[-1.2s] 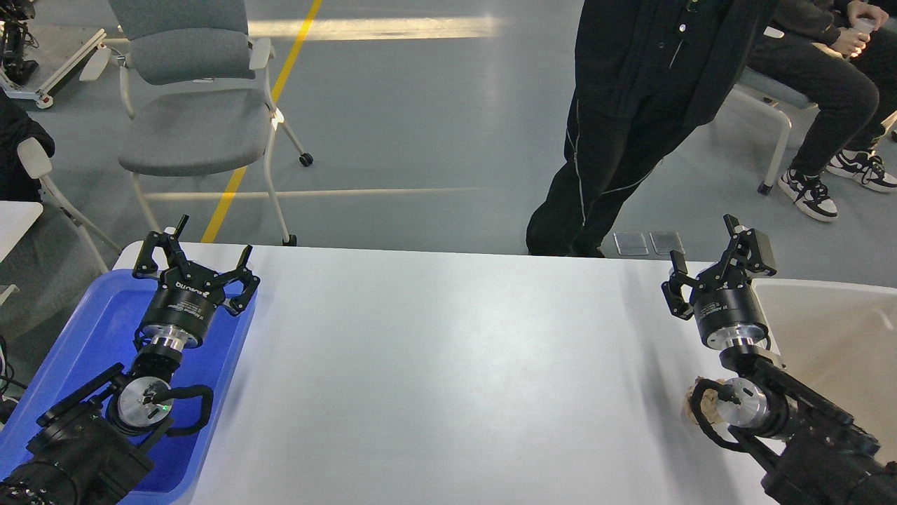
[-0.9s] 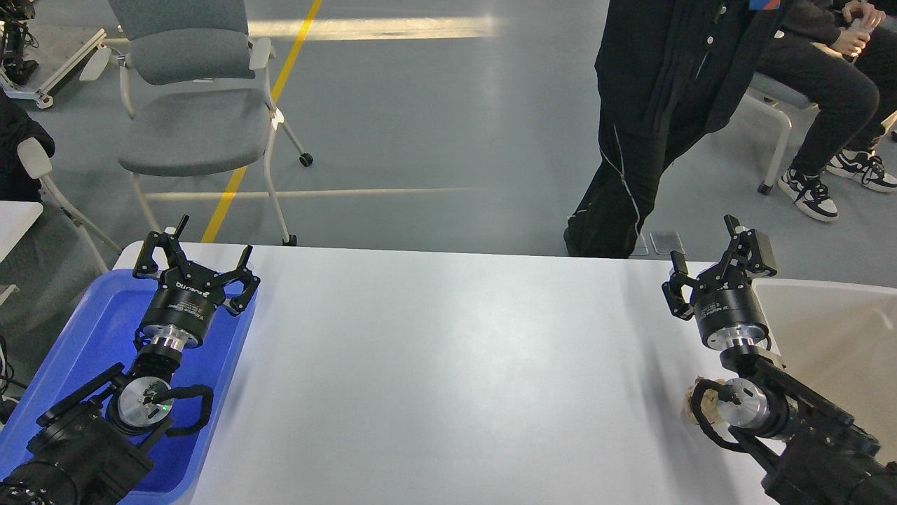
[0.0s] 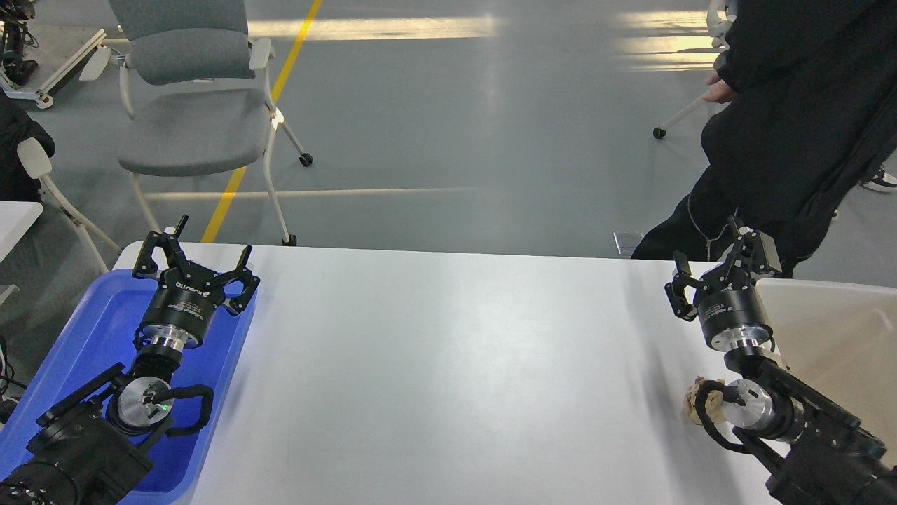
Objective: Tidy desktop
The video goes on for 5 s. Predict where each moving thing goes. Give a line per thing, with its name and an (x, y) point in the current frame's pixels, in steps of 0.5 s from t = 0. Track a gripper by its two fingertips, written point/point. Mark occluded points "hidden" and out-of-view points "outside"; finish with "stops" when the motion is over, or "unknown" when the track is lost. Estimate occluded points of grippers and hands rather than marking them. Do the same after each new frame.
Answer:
crumpled brown paper ball: (709, 401) (709, 401) (709, 401) (709, 401) (709, 401) (709, 401) (708, 401) (706, 401) (706, 398) (705, 395) (719, 380)
robot's right gripper: (742, 218)/(691, 250) (752, 215)/(700, 249) (773, 191)/(720, 235) (746, 223)/(733, 275) (695, 317)/(729, 343) (697, 366)/(745, 361) (669, 385)/(716, 379) (678, 380)/(726, 377) (673, 394)/(720, 391) (691, 384)/(691, 384) (688, 369)/(688, 369)

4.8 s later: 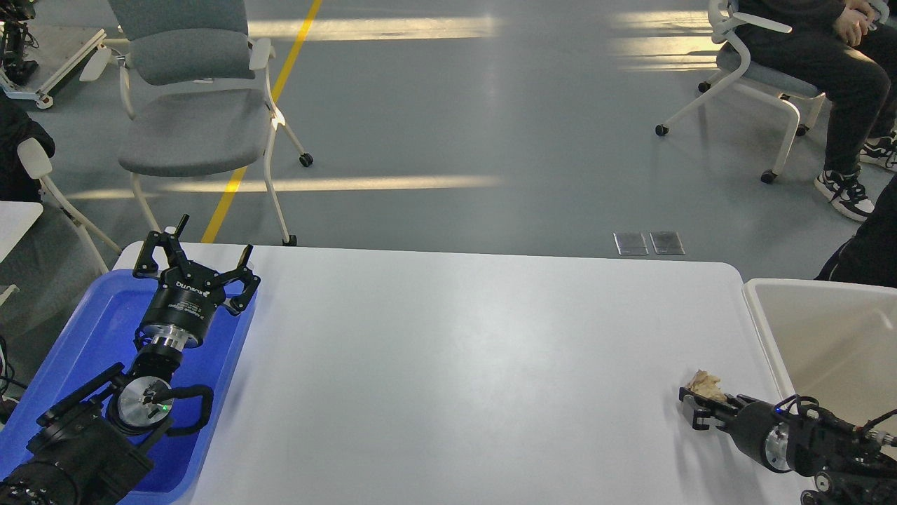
crumpled brown paper ball: (705, 393) (739, 363) (784, 319) (838, 276) (878, 291) hidden hidden (893, 382) (879, 397) hidden hidden
robot's right gripper: (684, 380)/(684, 380) (711, 351)/(711, 351) (760, 303)/(760, 303) (808, 252)/(808, 252) (868, 260)/(868, 260) outside outside outside outside outside outside

